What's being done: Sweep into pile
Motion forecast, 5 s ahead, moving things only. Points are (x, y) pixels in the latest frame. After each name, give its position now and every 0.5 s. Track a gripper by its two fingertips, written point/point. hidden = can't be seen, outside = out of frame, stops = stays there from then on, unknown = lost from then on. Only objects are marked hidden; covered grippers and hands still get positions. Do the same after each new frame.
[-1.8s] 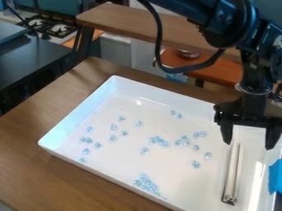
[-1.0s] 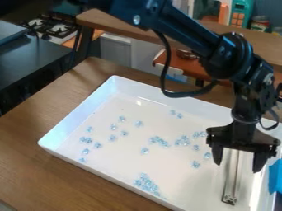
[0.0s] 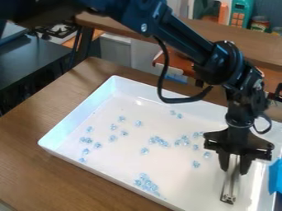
silver metal bar: (232, 173) (219, 165) (176, 151) (133, 137) (112, 123) (112, 113) (154, 125) (164, 150) (175, 175) (143, 165) (130, 155)
small blue beads: (146, 149) (145, 149) (134, 149) (124, 148) (112, 149) (101, 150) (101, 150) (101, 150) (101, 150) (97, 150) (94, 150)
black robot gripper: (225, 171)/(243, 174) (212, 162)/(229, 165) (170, 148)/(186, 150) (128, 135)/(142, 137) (107, 120)/(122, 122) (106, 109)/(121, 110) (148, 121)/(164, 122) (159, 146)/(175, 149) (170, 172)/(186, 175) (138, 160)/(154, 163) (126, 149)/(141, 153)

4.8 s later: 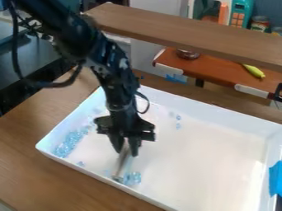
silver metal bar: (123, 158) (141, 150) (158, 142) (164, 147) (161, 162) (154, 171) (128, 156) (102, 145) (89, 138) (120, 128) (166, 124)
small blue beads: (94, 150) (93, 150) (93, 150) (93, 150) (93, 150) (92, 149) (87, 143) (82, 139) (78, 138) stops
black robot gripper: (119, 152)/(134, 156) (135, 145)/(151, 147) (152, 137)/(168, 139) (157, 143)/(173, 145) (155, 157)/(171, 161) (148, 165)/(164, 171) (123, 150)/(137, 156) (98, 139)/(112, 146) (86, 131)/(100, 137) (117, 120)/(131, 124) (161, 118)/(176, 121)

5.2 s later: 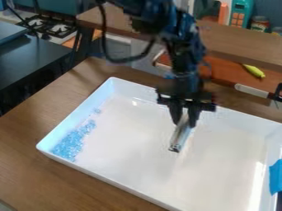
silver metal bar: (182, 130) (180, 128) (178, 127) (160, 124) (141, 121) (123, 118) (127, 116) (136, 114) (145, 112) (131, 119) (117, 130)
black robot gripper: (176, 124)/(192, 127) (174, 125)/(189, 128) (172, 126)/(186, 128) (153, 123)/(167, 123) (134, 121)/(148, 118) (115, 118)/(129, 114) (118, 116)/(131, 111) (127, 114)/(139, 108) (135, 112)/(146, 105) (122, 119)/(133, 112) (107, 129)/(119, 121)

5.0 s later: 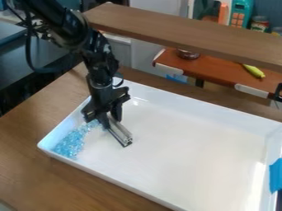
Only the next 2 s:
silver metal bar: (117, 130) (106, 141) (97, 151) (119, 142) (132, 137)
small blue beads: (74, 139) (66, 152) (60, 162) stops
white tray: (171, 149) (166, 157) (162, 162) stops
black robot gripper: (107, 129)/(119, 121) (96, 140)/(109, 133) (87, 148)/(100, 142) (110, 140)/(124, 135) (123, 134)/(139, 131)

